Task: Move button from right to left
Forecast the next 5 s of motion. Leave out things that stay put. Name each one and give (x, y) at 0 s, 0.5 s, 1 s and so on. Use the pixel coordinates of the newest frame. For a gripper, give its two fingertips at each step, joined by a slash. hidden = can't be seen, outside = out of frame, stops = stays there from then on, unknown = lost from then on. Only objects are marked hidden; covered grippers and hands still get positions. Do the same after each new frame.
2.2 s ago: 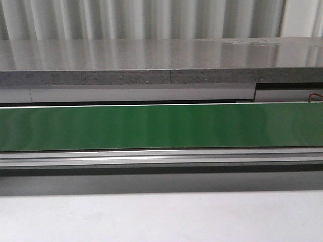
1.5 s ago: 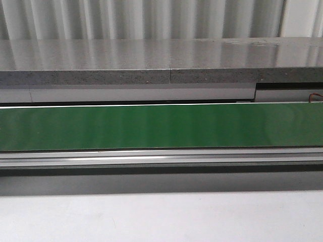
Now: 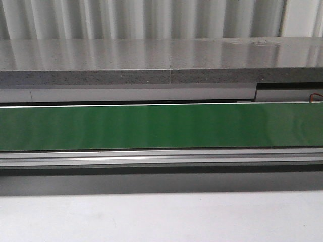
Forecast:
push button with yellow cap and blue base: hidden hidden hidden hidden hidden hidden hidden hidden hidden (315, 109) (298, 110)

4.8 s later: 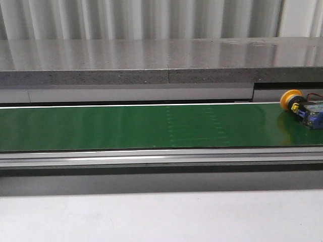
push button with yellow cap and blue base: (305, 109) (288, 110) (272, 110) (254, 110) (237, 111) (220, 111) (203, 111) (185, 112) (167, 112) (148, 112) (147, 111)
robot's left gripper: outside outside outside outside outside outside outside outside/(12, 78) (90, 98)/(129, 89) (137, 132)/(175, 126) (141, 137)/(162, 134)

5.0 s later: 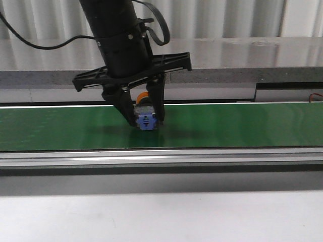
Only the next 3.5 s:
push button with yellow cap and blue base: (147, 111) (131, 70) (38, 49) (1, 38) hidden hidden hidden hidden
robot's left gripper: (141, 136)/(162, 134) (120, 91)/(140, 88) (17, 69)/(37, 70) outside outside outside outside outside

